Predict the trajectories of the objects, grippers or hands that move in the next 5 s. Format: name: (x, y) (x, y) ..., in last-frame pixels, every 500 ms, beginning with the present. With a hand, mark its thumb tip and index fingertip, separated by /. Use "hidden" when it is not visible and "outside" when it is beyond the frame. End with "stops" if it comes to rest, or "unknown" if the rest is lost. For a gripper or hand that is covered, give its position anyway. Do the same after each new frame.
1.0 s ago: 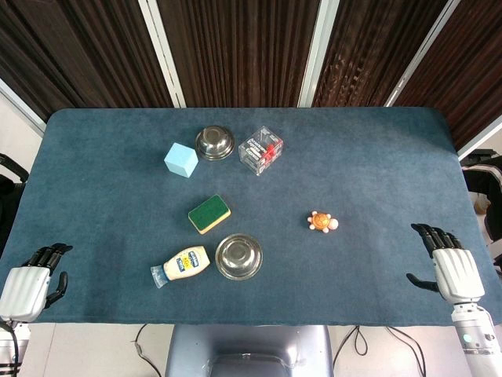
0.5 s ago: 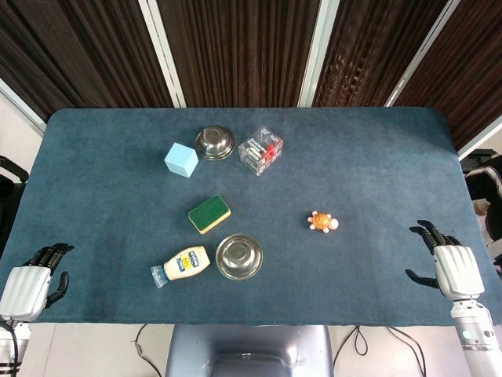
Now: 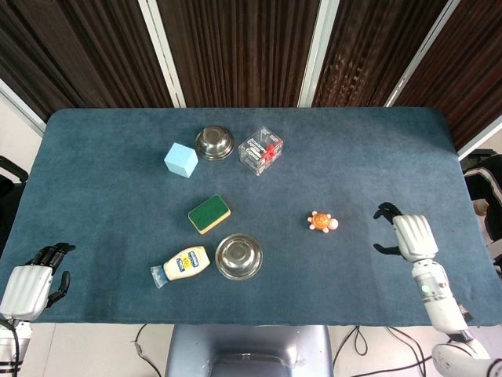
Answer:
orange toy turtle: (322, 221) (322, 221) (320, 221) (315, 218) (309, 217) (306, 222) (310, 231) (309, 233) (307, 234) (311, 235) (313, 233)
right robot hand: (374, 245)/(374, 218) (341, 236)/(341, 214) (328, 235)/(329, 216) (319, 229)/(321, 211) (312, 223)/(313, 211) (309, 227)/(309, 217) (310, 240)/(306, 204) (306, 241)/(304, 210) (302, 239)/(304, 227) (305, 240)/(307, 228) (322, 256)/(315, 209)

